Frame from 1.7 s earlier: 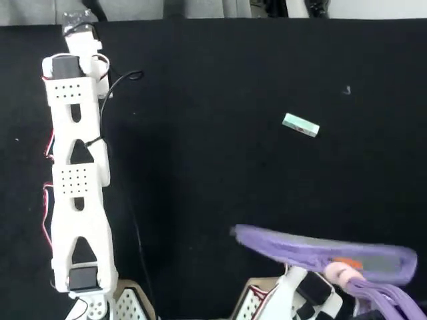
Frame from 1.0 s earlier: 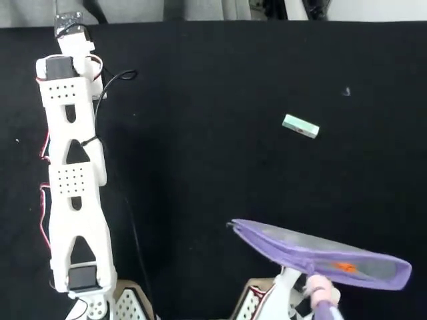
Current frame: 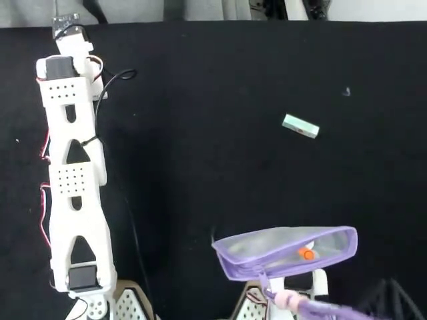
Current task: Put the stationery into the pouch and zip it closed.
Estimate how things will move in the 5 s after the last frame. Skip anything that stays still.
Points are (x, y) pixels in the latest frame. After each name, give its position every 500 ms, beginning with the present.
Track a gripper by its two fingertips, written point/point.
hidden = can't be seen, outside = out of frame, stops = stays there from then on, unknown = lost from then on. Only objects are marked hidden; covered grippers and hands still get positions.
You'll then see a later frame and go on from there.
purple mesh zipper pouch: (286, 253) (291, 234) (296, 214) (347, 202) hidden (408, 190) hidden (414, 201) (419, 207) (423, 215) (424, 223)
mint green eraser: (301, 126) (301, 126) (301, 126) (301, 126) (301, 126) (301, 126) (301, 126) (301, 126) (297, 131) (291, 148) (286, 171)
left gripper: (80, 91)/(95, 91) (82, 92)/(96, 92) (83, 93)/(98, 93) (92, 92)/(107, 93) (122, 92)/(137, 94) (197, 107)/(212, 115) (261, 122)/(278, 136) (289, 115)/(310, 125) (293, 120)/(306, 130) (289, 138)/(296, 150) (285, 160)/(294, 170)

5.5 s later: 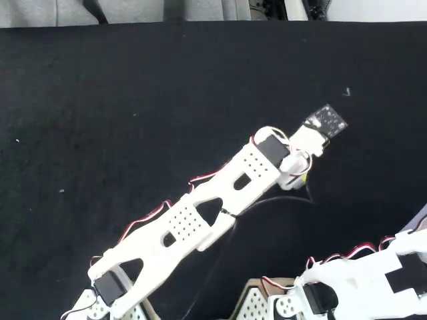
purple mesh zipper pouch: (425, 230) (425, 230) (425, 227) (381, 175) (272, 167) (205, 178) (164, 189) (162, 192) (163, 193) stops
mint green eraser: hidden hidden hidden (196, 57) (3, 103) hidden hidden (19, 154) (80, 103) (73, 101) (100, 110)
left gripper: (294, 169)/(304, 179) (290, 175)/(300, 184) (287, 167)/(298, 177) (184, 68)/(208, 73) (0, 135)/(20, 131) (0, 167)/(5, 163) outside (14, 158)/(44, 160) (68, 108)/(103, 111) (70, 109)/(91, 101) (96, 120)/(117, 112)
right gripper: outside outside outside outside outside (239, 18)/(250, 16) (157, 66)/(163, 59) (195, 124)/(202, 116) (237, 182)/(244, 175) (242, 189)/(246, 183) (242, 194)/(247, 187)

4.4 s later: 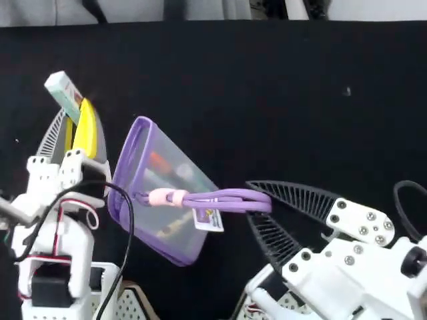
purple mesh zipper pouch: (163, 193) (165, 194) (167, 194) (171, 194) (188, 196) (187, 197) (186, 197) (186, 196) (181, 197) stops
mint green eraser: (68, 99) (95, 108) (117, 116) (128, 121) (176, 138) (173, 139) (170, 145) (175, 152) (166, 159) (159, 172) (161, 178)
left gripper: (65, 107)/(86, 99) (91, 118)/(112, 110) (112, 126)/(133, 120) (122, 130)/(143, 125) (167, 141)/(188, 146) (165, 142)/(191, 148) (161, 144)/(194, 152) (166, 142)/(196, 151) (157, 136)/(188, 147) (101, 127)/(136, 131) (94, 143)/(129, 146)
right gripper: (242, 189)/(246, 182) (242, 193)/(247, 186) (244, 195)/(248, 189) (255, 198)/(260, 191) (291, 229)/(298, 223) (294, 239)/(301, 233) (291, 238)/(297, 231) (290, 238)/(296, 231) (291, 238)/(297, 232) (298, 247)/(304, 241) (302, 253)/(309, 247)

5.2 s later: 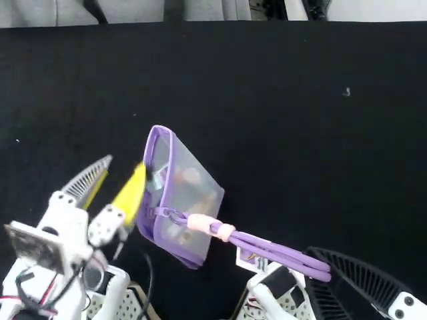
purple mesh zipper pouch: (178, 197) (180, 194) (187, 185) (183, 191) (184, 191) (187, 184) (185, 188) (177, 199) (172, 205) stops
mint green eraser: (162, 177) (163, 171) (172, 160) (169, 173) (168, 174) (175, 149) (180, 157) (182, 193) (183, 215) stops
left gripper: (111, 156)/(144, 161) (122, 162)/(153, 175) (133, 127)/(164, 139) (135, 111)/(164, 124) (135, 163)/(163, 184) (141, 134)/(173, 152) (127, 130)/(161, 146) (95, 144)/(133, 159) (86, 174)/(123, 190) (112, 215)/(141, 235) (129, 225)/(156, 249)
right gripper: (302, 253)/(309, 247) (302, 253)/(308, 247) (304, 254)/(310, 248) (309, 261)/(316, 255) (308, 261)/(315, 255) (308, 261)/(315, 255) (308, 260)/(314, 254) (306, 258)/(312, 252) (303, 234)/(310, 229) (301, 197)/(308, 192) (295, 188)/(303, 183)

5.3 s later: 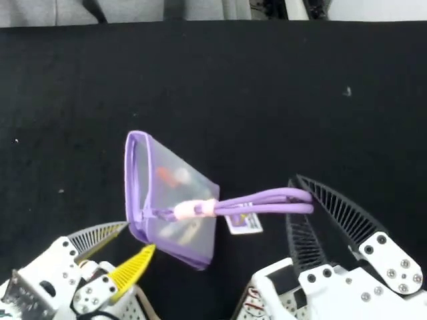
purple mesh zipper pouch: (170, 202) (173, 197) (176, 191) (179, 186) (181, 181) (185, 176) (183, 176) (178, 180) (173, 183) (175, 182) (186, 177)
left gripper: (129, 222)/(155, 245) (134, 218)/(159, 239) (139, 214)/(163, 233) (145, 210)/(167, 227) (145, 194)/(174, 211) (150, 179)/(171, 187) (149, 181)/(166, 186) (145, 190)/(160, 198) (145, 195)/(158, 206) (147, 196)/(158, 207) (149, 195)/(166, 208)
right gripper: (290, 179)/(297, 175) (294, 187)/(302, 182) (299, 194)/(306, 189) (303, 201)/(311, 197) (308, 212)/(316, 207) (308, 212)/(316, 207) (307, 211)/(315, 207) (326, 133)/(335, 130) (340, 63)/(351, 62) (353, 21)/(363, 19) (368, 9)/(378, 8)

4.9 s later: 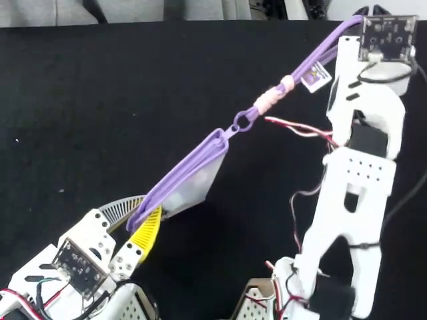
purple mesh zipper pouch: (181, 180) (209, 165) (239, 178) (251, 186) (224, 194) (214, 195) stops
mint green eraser: hidden hidden hidden (228, 203) (218, 220) (212, 226) stops
left gripper: (149, 195)/(161, 205) (146, 193)/(185, 220) (87, 184)/(136, 188) (52, 178)/(107, 168) (53, 178)/(107, 169) (53, 179)/(107, 169) (53, 179)/(107, 169) (53, 177)/(106, 167) (52, 162)/(72, 158) (61, 171)/(68, 169) (78, 185)/(84, 184)
right gripper: (367, 7)/(376, 5) (370, 20)/(384, 20) (290, 42)/(304, 39) (210, 66)/(228, 57) (147, 72)/(173, 51) (142, 73)/(172, 53) (179, 109)/(207, 99) (177, 123)/(204, 110) (231, 51)/(244, 49) (339, 51)/(349, 49) (320, 129)/(328, 127)

